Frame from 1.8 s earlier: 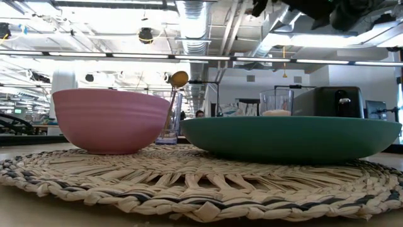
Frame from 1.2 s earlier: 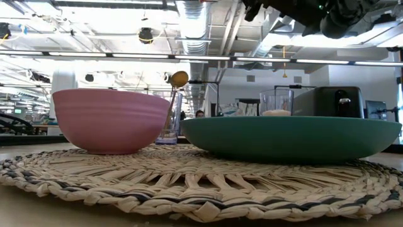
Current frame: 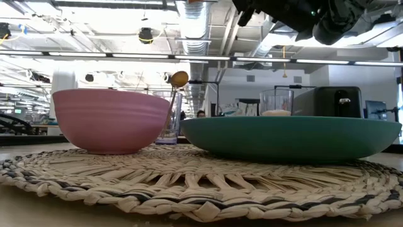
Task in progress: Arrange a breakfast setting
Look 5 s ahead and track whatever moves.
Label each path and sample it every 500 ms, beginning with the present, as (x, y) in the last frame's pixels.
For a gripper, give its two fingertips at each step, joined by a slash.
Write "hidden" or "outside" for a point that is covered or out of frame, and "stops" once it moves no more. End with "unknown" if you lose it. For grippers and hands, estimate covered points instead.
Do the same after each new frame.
orange and white cereal bag: hidden hidden hidden hidden hidden hidden hidden hidden (162, 1) (143, 15) (122, 35)
robot's left gripper: outside outside outside outside outside outside outside outside outside outside (106, 24)/(118, 23)
robot's right gripper: outside outside outside outside/(211, 2) outside outside outside outside (211, 11)/(211, 12) (244, 16)/(243, 17) (273, 28)/(272, 30)

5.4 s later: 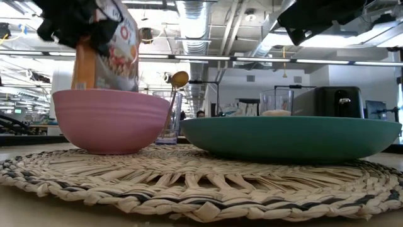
orange and white cereal bag: (106, 52) (101, 64) (96, 77) (93, 84) stops
robot's left gripper: (95, 54)/(108, 55) (82, 83)/(95, 86) (77, 92)/(93, 96) (74, 96)/(93, 99) (74, 97)/(92, 100) (72, 98)/(92, 102) (63, 106)/(87, 112) (65, 102)/(88, 107) (61, 111)/(79, 112) (54, 115)/(68, 109) (53, 104)/(59, 75)
robot's right gripper: (278, 26)/(277, 27) (274, 28)/(273, 29) (272, 29)/(271, 30) (272, 29)/(271, 30) (273, 30)/(271, 31) (273, 30)/(271, 31) (272, 29)/(271, 30) (273, 31)/(272, 32) stops

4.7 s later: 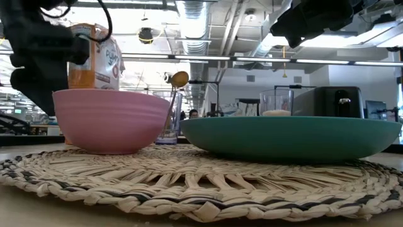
robot's left gripper: (54, 114)/(65, 100) (50, 95)/(52, 58) (83, 55)/(70, 1) (105, 59)/(102, 15) (152, 27)/outside (196, 32)/outside (196, 48)/(211, 2) (197, 52)/(213, 18) stops
robot's right gripper: (273, 34)/(271, 35) (271, 35)/(270, 36) (259, 30)/(258, 32) (269, 10)/(268, 11) outside outside (312, 27)/(313, 28) (302, 69)/(312, 70) (307, 89)/(315, 90) (307, 95)/(314, 95) (309, 99)/(315, 99)

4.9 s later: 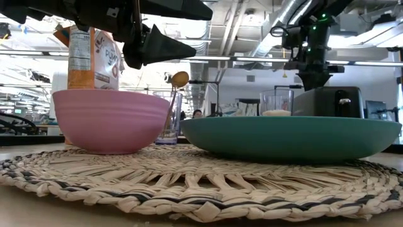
bagel half: hidden hidden (313, 82) (313, 66) (309, 45) (290, 48) (281, 79) (280, 114) (282, 124) hidden hidden
robot's left gripper: (197, 53)/(213, 20) (197, 53)/(213, 20) (197, 53)/(213, 21) (197, 53)/(213, 21) (197, 53)/(213, 21) (197, 53)/(213, 21) (197, 53)/(213, 21) (197, 53)/(213, 20) (198, 52)/(214, 19) (198, 51)/(214, 17) (200, 49)/(215, 12)
robot's right gripper: (308, 97)/(314, 97) (307, 91)/(310, 91) (309, 72)/(311, 72) (316, 56)/(318, 56) (311, 35)/(312, 37) (288, 37)/(288, 39) (272, 60)/(272, 63) (268, 107)/(268, 109) (269, 117)/(270, 119) (269, 113)/(271, 120) (310, 35)/(304, 55)

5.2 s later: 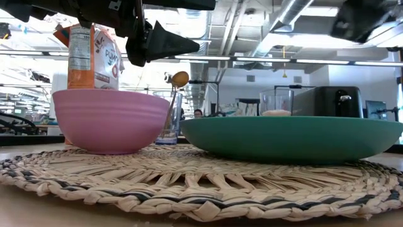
robot's right gripper: (368, 11)/(353, 38) outside outside outside outside outside outside outside outside outside outside

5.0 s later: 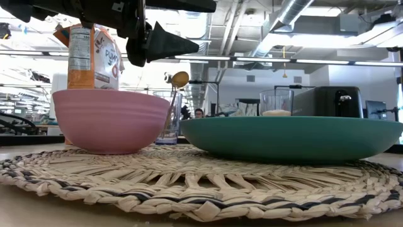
red apple: hidden hidden (337, 47) (320, 43) (314, 42) (303, 26) (296, 1) hidden hidden hidden hidden
robot's left gripper: (200, 48)/(216, 12) (207, 37)/outside (245, 29)/outside (282, 50)/(333, 24) (292, 49)/(324, 30) (285, 29)/(316, 12) outside outside outside outside outside
robot's right gripper: outside outside (382, 44)/(342, 65) (331, 38)/(301, 61) (332, 38)/(301, 61) (378, 27)/(324, 59) outside/(312, 43) outside outside outside outside

